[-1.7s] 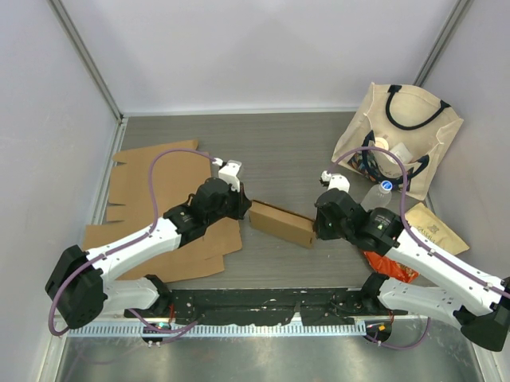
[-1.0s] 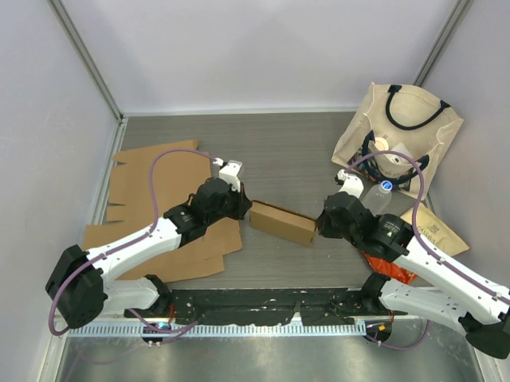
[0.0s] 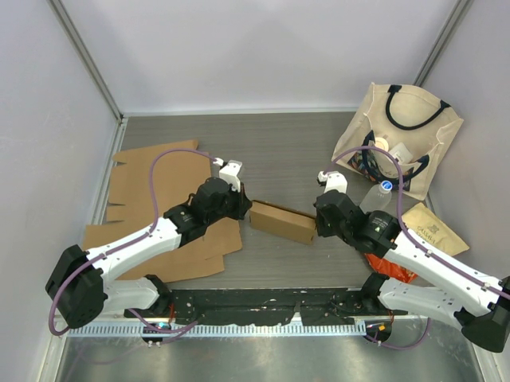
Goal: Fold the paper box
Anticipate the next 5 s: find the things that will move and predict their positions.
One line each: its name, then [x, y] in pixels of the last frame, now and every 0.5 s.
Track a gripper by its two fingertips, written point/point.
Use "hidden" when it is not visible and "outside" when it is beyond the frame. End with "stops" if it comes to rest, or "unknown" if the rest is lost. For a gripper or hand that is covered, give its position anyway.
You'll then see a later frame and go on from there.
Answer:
robot's left gripper: [251, 203]/[251, 203] [251, 203]/[251, 204] [251, 204]/[251, 204] [252, 204]/[252, 204] [252, 204]/[252, 204] [251, 205]/[251, 205] [251, 206]/[251, 206] [250, 206]/[250, 206] [251, 207]/[251, 207] [249, 207]/[250, 207] [233, 217]/[255, 223]
robot's right gripper: [317, 221]/[318, 221] [316, 220]/[316, 220] [319, 219]/[319, 219] [320, 219]/[320, 219] [320, 220]/[320, 220] [320, 221]/[320, 221] [319, 223]/[320, 223] [307, 212]/[331, 220] [308, 211]/[320, 231] [303, 214]/[307, 228] [302, 214]/[304, 226]

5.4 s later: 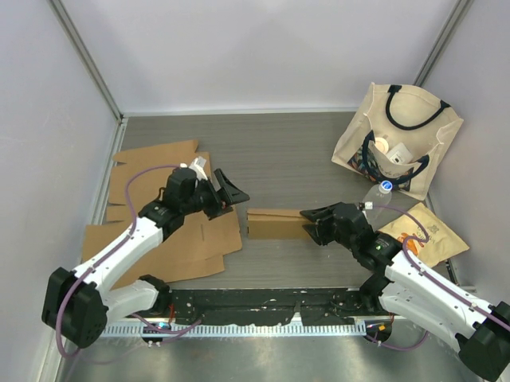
robot's left gripper: [233, 208]/[248, 197] [242, 219]/[248, 207] [244, 218]/[247, 209] [244, 218]/[246, 209] [245, 220]/[249, 210] [248, 222]/[250, 219] [247, 222]/[250, 220] [246, 222]/[250, 220] [244, 218]/[252, 214] [247, 219]/[249, 217] [250, 221]/[250, 221]
robot's right gripper: [301, 214]/[304, 226] [301, 214]/[305, 226] [301, 214]/[304, 226] [301, 213]/[304, 225] [301, 213]/[304, 225] [301, 213]/[305, 225] [309, 219]/[322, 230] [314, 225]/[323, 229] [313, 228]/[318, 230] stops

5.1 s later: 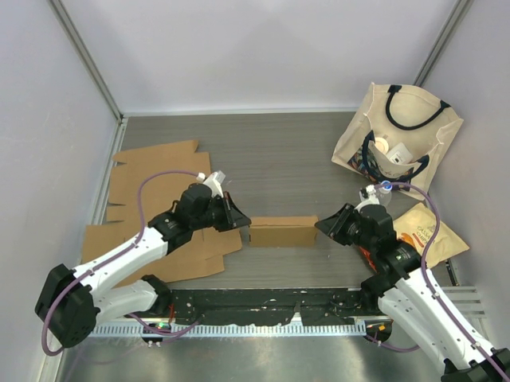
small brown cardboard box: [283, 232] [282, 233] [279, 233] [280, 231] [278, 228] [277, 227] [282, 175] [288, 134] stops
large die-cut cardboard box blank: [159, 213] [159, 213] [159, 213] [159, 213] [159, 213] [162, 214] [160, 214] [160, 214] [160, 214] [160, 214] [189, 213]
robot's left gripper: [250, 222]/[250, 222] [249, 237]/[252, 237] [240, 254]/[251, 253] [260, 242]/[263, 242] [233, 216]/[254, 210] [249, 219]/[259, 216] [257, 169]/[263, 166] [261, 132]/[271, 125] [192, 126]/[212, 121] [202, 209]/[215, 215] [246, 176]/[254, 190]
robot's right gripper: [317, 225]/[319, 227] [318, 233]/[320, 235] [319, 254]/[327, 259] [306, 238]/[308, 239] [302, 215]/[320, 219] [299, 222]/[309, 225] [302, 168]/[310, 169] [298, 122]/[316, 124] [251, 178]/[270, 176] [233, 242]/[236, 241] [261, 218]/[261, 218]

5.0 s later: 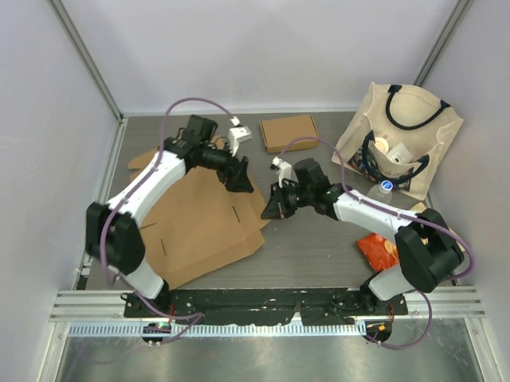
large die-cut cardboard box blank: [190, 213] [203, 213] [214, 215] [224, 219] [230, 195] [239, 168] [248, 142] [255, 176] [249, 181] stops
robot's left gripper: [247, 176]/[254, 190] [271, 168]/[270, 184] [272, 170]/[269, 185] [261, 168]/[261, 168] [235, 121]/[235, 121] [219, 112]/[219, 112] [184, 93]/[201, 92] [240, 61]/[247, 60] [267, 96]/[275, 97] [236, 132]/[251, 134] [176, 139]/[181, 134]
robot's right gripper: [262, 218]/[262, 218] [272, 206]/[272, 206] [275, 200]/[275, 200] [285, 167]/[302, 162] [298, 173]/[317, 166] [290, 154]/[293, 151] [286, 111]/[286, 111] [287, 139]/[287, 139] [286, 140]/[286, 140] [282, 141]/[282, 141] [282, 147]/[282, 147]

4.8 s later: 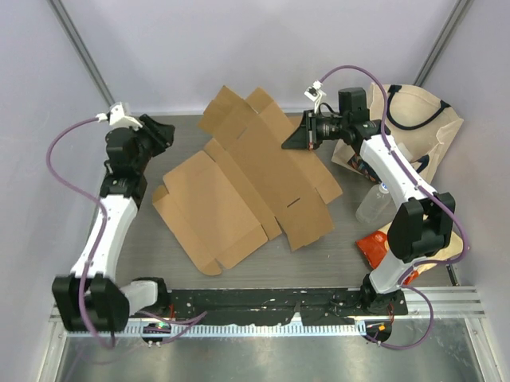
large die-cut cardboard box blank: [245, 182] [247, 184] [247, 186] [244, 194] [240, 216] [239, 220] [243, 215] [261, 208] [253, 207] [253, 208] [260, 204]
robot's left gripper: [164, 132]/[174, 127] [197, 142]/[201, 137] [219, 150]/[222, 149] [228, 181]/[232, 180] [237, 149]/[248, 143] [244, 152]/[250, 136] [260, 144]/[261, 140] [256, 142]/[256, 141] [234, 140]/[235, 140] [232, 146]/[232, 146] [228, 149]/[228, 149]
robot's right gripper: [282, 147]/[283, 147] [282, 147]/[282, 147] [282, 147]/[282, 147] [274, 154]/[275, 154] [279, 170]/[279, 169] [280, 170]/[281, 170] [280, 168]/[280, 167] [275, 159]/[289, 156] [282, 173]/[287, 188] [270, 168]/[269, 180] [272, 156]/[271, 166]

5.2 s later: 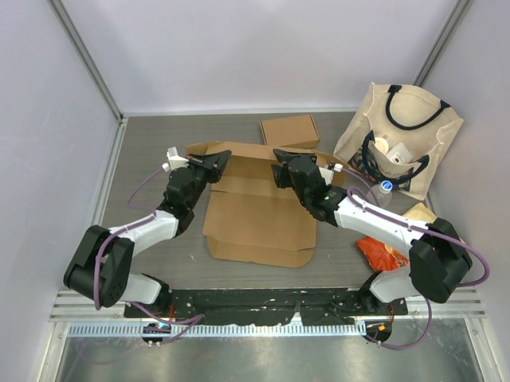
large die-cut cardboard box blank: [262, 202] [264, 204] [264, 204] [266, 205] [268, 209] [270, 210] [275, 210] [277, 214] [279, 219] stops
robot's left gripper: [229, 151]/[229, 151] [230, 154]/[230, 153] [197, 150]/[211, 139] [228, 165]/[231, 163] [190, 194]/[210, 182] [193, 169]/[211, 167] [216, 179]/[216, 179] [228, 191]/[229, 191] [205, 191]/[215, 190] [222, 202]/[235, 203] [229, 187]/[242, 190]
robot's right gripper: [275, 151]/[274, 165] [278, 153]/[278, 154] [280, 154]/[280, 154] [280, 153]/[280, 154] [280, 157]/[280, 157] [280, 157]/[280, 157] [281, 157]/[281, 157] [284, 163]/[284, 164] [287, 169]/[287, 170] stops

